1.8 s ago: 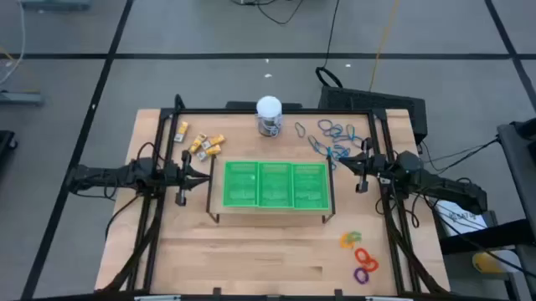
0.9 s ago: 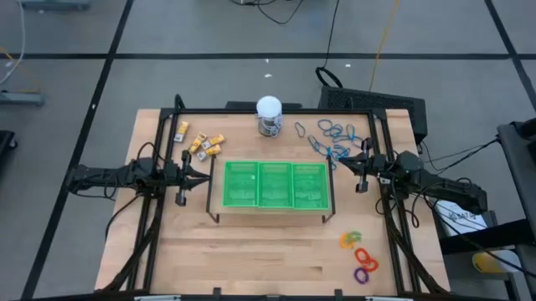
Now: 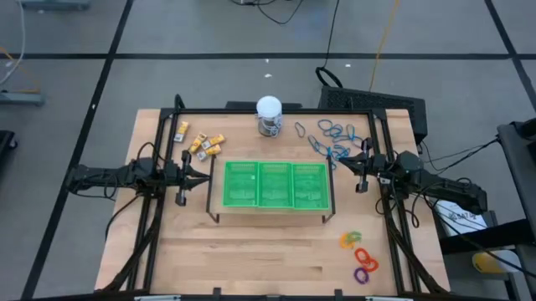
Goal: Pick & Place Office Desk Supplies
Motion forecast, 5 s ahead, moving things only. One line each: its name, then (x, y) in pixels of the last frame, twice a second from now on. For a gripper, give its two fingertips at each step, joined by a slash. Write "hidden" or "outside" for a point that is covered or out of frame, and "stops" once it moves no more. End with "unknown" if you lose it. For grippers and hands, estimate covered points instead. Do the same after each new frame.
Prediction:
robot's right gripper: (338, 162)/(338, 162) (338, 162)/(338, 162) (338, 162)/(338, 162) (338, 162)/(338, 162) (338, 162)/(338, 162) (348, 154)/(348, 154) (352, 146)/(352, 146) (340, 137)/(349, 131) (341, 147)/(348, 142) (341, 150)/(347, 146) (342, 151)/(346, 149)

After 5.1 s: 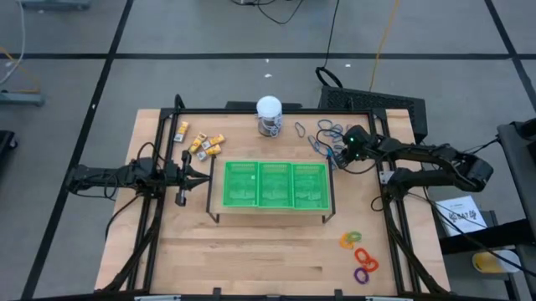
blue rubber band: (341, 150) (339, 147) (335, 140) (330, 134) (319, 138) (310, 153) (303, 175) (300, 189) (299, 194) stops
robot's right gripper: (342, 151)/(346, 149) (341, 146)/(341, 146) (337, 134)/(337, 134) (330, 126)/(330, 126) (321, 130)/(322, 130) (317, 151)/(317, 151) (309, 176)/(309, 175) (307, 182)/(306, 180) (308, 180)/(307, 172) (332, 134)/(337, 128) (341, 138)/(346, 134)

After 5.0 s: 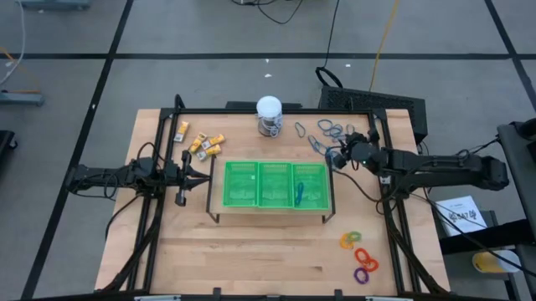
blue rubber band: hidden hidden hidden hidden hidden hidden hidden (332, 134) (324, 137) (315, 149) (313, 172)
robot's right gripper: (341, 138)/(346, 134) (350, 141)/(358, 138) (350, 141)/(357, 138) (351, 141)/(357, 139) (352, 141)/(353, 141) (349, 141)/(349, 141) (344, 134)/(344, 134) (334, 135)/(334, 135) (323, 135)/(323, 135) (319, 143)/(319, 143) (319, 175)/(319, 175)

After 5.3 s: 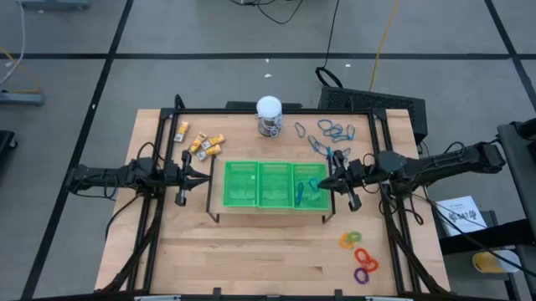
blue rubber band: (314, 184) (314, 182) (313, 180) (314, 179) (316, 180) (317, 188) (316, 192) (310, 203) stops
robot's right gripper: (320, 183)/(320, 183) (320, 185)/(319, 181) (321, 187)/(318, 178) (321, 184)/(318, 177) (321, 188)/(317, 178) (321, 197)/(318, 186) (326, 195)/(323, 184) (331, 192)/(328, 181) (334, 154)/(338, 146) (335, 164)/(339, 157) (332, 167)/(336, 161)

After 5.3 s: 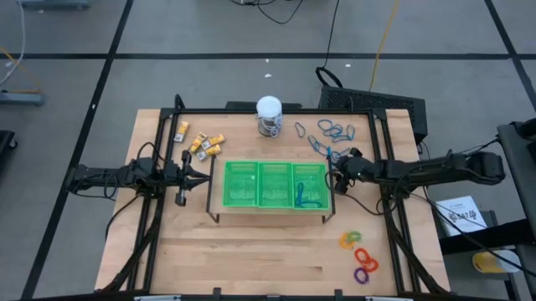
blue rubber band: (332, 162) (332, 162) (332, 162) (332, 158) (332, 153) (331, 147) (331, 142) (328, 146) (323, 159) (301, 176) (302, 188)
robot's right gripper: (329, 171)/(333, 164) (331, 172)/(333, 167) (333, 168)/(333, 167) (334, 160)/(334, 160) (333, 154)/(333, 154) (331, 147)/(331, 147) (332, 138)/(332, 138) (330, 146)/(330, 146) (324, 161)/(324, 161) (304, 179)/(304, 179) (309, 190)/(309, 190)

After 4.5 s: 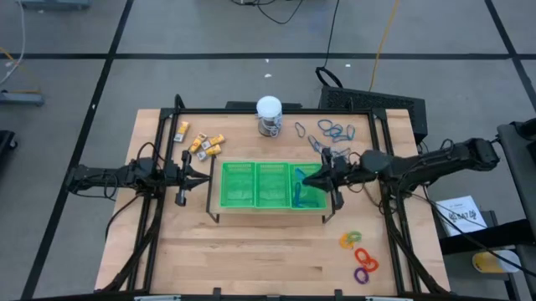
blue rubber band: (301, 176) (302, 188) stops
robot's right gripper: (304, 179)/(304, 179) (309, 190)/(309, 190) (310, 193)/(308, 187) (320, 159)/(323, 151) (340, 139)/(346, 135) (342, 129)/(348, 127) (345, 131)/(351, 130) (344, 131)/(348, 130) (346, 130)/(347, 130) (345, 125)/(346, 125) (340, 116)/(340, 116)

